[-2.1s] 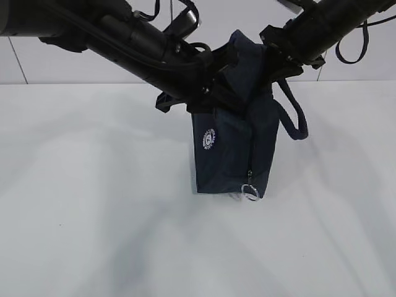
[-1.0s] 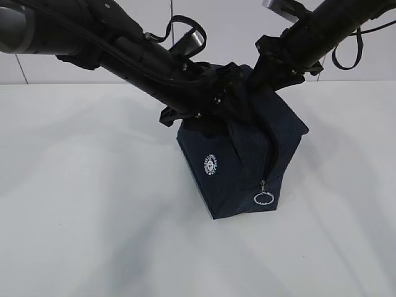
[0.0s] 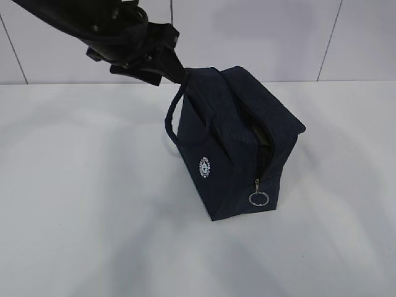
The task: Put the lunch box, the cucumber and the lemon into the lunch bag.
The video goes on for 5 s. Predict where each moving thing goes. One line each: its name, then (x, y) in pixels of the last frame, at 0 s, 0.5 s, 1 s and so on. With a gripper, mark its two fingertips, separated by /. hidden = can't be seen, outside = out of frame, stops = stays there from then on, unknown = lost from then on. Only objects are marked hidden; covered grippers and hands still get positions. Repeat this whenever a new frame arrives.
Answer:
robot's left gripper: (163, 78)/(181, 76) (122, 1)/(143, 3) outside outside outside outside/(17, 70) outside/(17, 62) outside/(18, 61) (0, 50)/(18, 63) stops
robot's right gripper: outside outside outside outside outside outside outside (389, 147)/outside (338, 169)/(354, 168) (293, 170)/(303, 171) (298, 185)/(304, 185)

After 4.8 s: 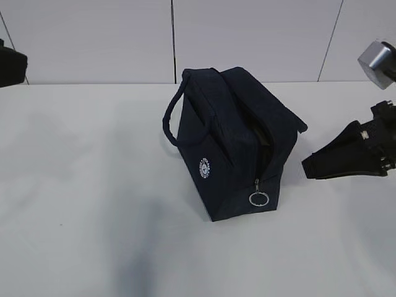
robot's left gripper: (0, 52)/(18, 64) (1, 60)/(18, 73) (1, 61)/(18, 74) (1, 66)/(18, 79) (1, 78)/(18, 92) (1, 79)/(18, 93) outside/(15, 103) outside/(15, 104) outside/(14, 103) outside/(13, 110) outside/(13, 114)
robot's right gripper: (301, 175)/(308, 175) (303, 196)/(309, 194) (288, 192)/(298, 189) (271, 202)/(279, 200) (265, 195)/(272, 189) (264, 213)/(268, 197) (266, 215)/(268, 197) (261, 215)/(262, 197) (255, 226)/(256, 208) (250, 218)/(253, 201) (248, 218)/(250, 202)

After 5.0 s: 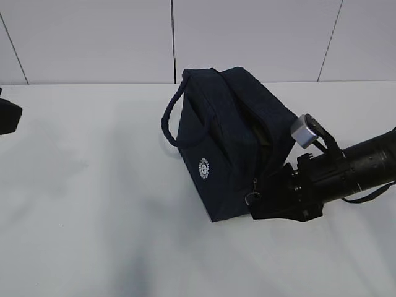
robot's left gripper: outside/(13, 114) outside/(12, 118) outside/(12, 119) outside/(12, 120) outside/(10, 126) stops
robot's right gripper: (248, 218)/(250, 203) (243, 225)/(245, 213) (240, 220)/(243, 209) (239, 213)/(240, 207) (239, 213)/(241, 207) (242, 215)/(242, 212) (243, 214)/(243, 214) (241, 212)/(241, 212) (243, 213)/(243, 213) (245, 198)/(245, 198) (246, 194)/(246, 193)

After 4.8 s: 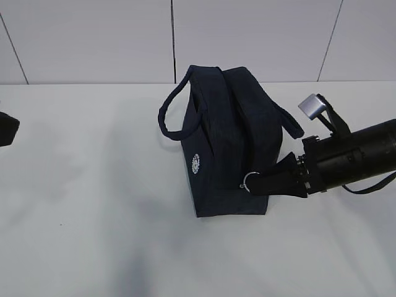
navy lunch bag: (230, 140) (230, 139) (230, 138) (230, 136) stops
robot's left gripper: outside/(10, 127) outside/(9, 127) outside/(9, 127) outside/(9, 127) outside/(9, 127) outside/(9, 127) (9, 120)/(24, 135) (51, 97)/(69, 107) (112, 136)/(142, 145) (199, 160)/(232, 173) (220, 147)/(248, 152)
robot's right gripper: (246, 194)/(246, 193) (245, 193)/(246, 193) (245, 176)/(246, 176) (245, 155)/(245, 155) (243, 114)/(243, 114) (242, 97)/(242, 97) (242, 97)/(242, 97) (242, 97)/(242, 97) (243, 105)/(243, 105) stops

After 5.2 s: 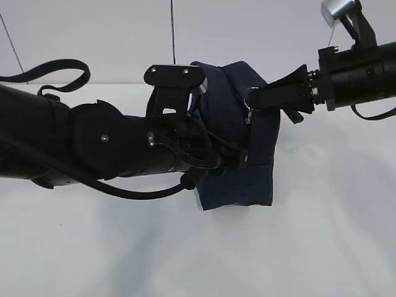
navy lunch bag: (230, 134) (230, 134) (232, 135) (235, 141) (234, 152) (232, 156) (231, 158) (230, 164) (229, 169) (227, 171) (226, 172)
robot's left gripper: (216, 144)/(241, 148) (215, 153)/(237, 159) (224, 155)/(227, 156) (223, 168)/(224, 168) (214, 190)/(215, 190) (215, 199)/(215, 199) (216, 199)/(216, 199) (213, 209)/(213, 209) (211, 217)/(211, 217) (210, 221)/(210, 221) (210, 221)/(210, 221)
robot's right gripper: (243, 105)/(243, 105) (243, 105)/(243, 105) (243, 105)/(243, 105) (242, 100)/(242, 100) (243, 93)/(243, 93) (244, 88)/(244, 88) (243, 70)/(243, 69) (237, 64)/(237, 64) (233, 64)/(233, 64) (229, 71)/(229, 71) (228, 71)/(228, 71)

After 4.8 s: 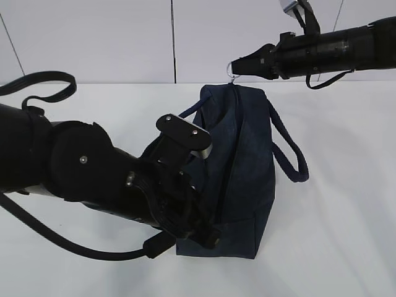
navy lunch bag: (227, 171) (225, 172) (225, 171) (225, 170) (225, 170) (225, 170) (225, 170) (225, 170) (218, 167) (211, 165) (207, 164)
robot's left gripper: (210, 221)/(210, 221) (206, 220)/(207, 221) (184, 226)/(203, 240) (158, 166)/(180, 178) (124, 74)/(147, 83) (152, 60)/(175, 64) (169, 83)/(191, 86) (180, 93)/(202, 95) (184, 122)/(206, 124) (190, 122)/(190, 122) (186, 101)/(186, 101)

